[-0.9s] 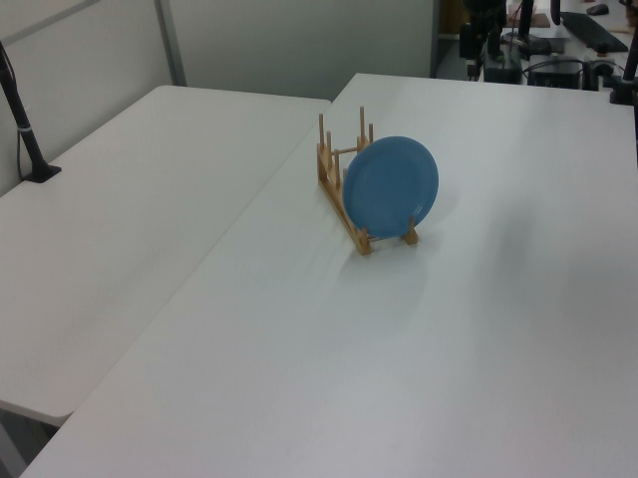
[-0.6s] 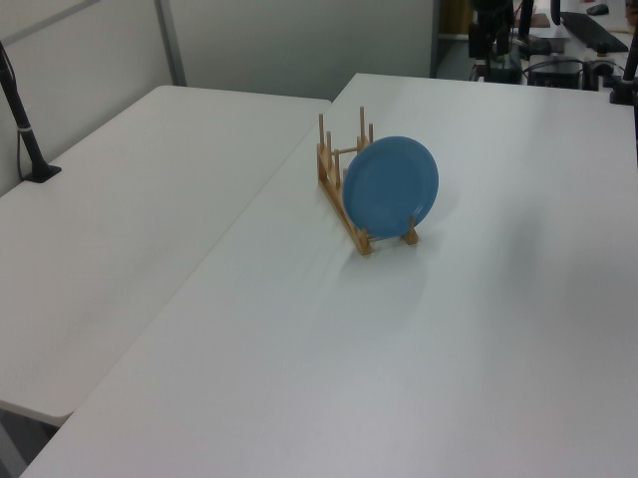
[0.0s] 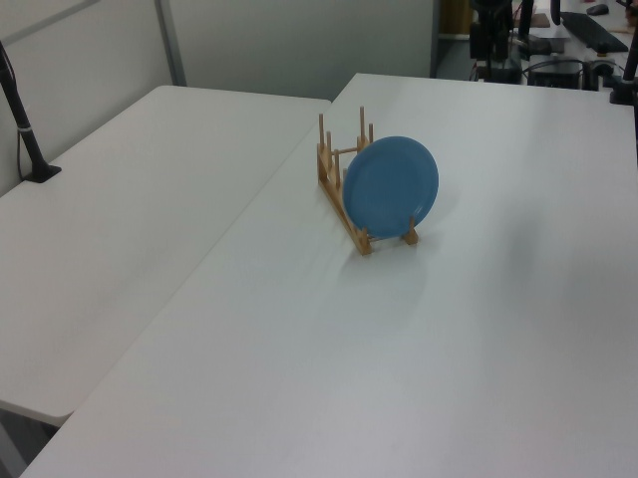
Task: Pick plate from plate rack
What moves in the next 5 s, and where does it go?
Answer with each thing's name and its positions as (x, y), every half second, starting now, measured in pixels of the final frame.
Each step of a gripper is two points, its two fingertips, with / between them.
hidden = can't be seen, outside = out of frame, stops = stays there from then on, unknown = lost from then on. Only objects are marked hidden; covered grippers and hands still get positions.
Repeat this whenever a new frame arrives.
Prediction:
blue plate: (391, 187) (391, 187) (391, 187) (391, 187) (391, 187) (386, 187) (385, 164) (406, 124) (455, 130) (477, 184) (477, 193)
gripper: (502, 60)/(486, 79) (489, 69)/(475, 88) (424, 68)/(418, 96) (375, 109)/(374, 139) (370, 134)/(373, 153) (376, 145)/(377, 148) (376, 123)/(377, 126) (418, 70)/(418, 72) (468, 104)/(467, 104) (481, 158)/(481, 159) (490, 167)/(488, 175)

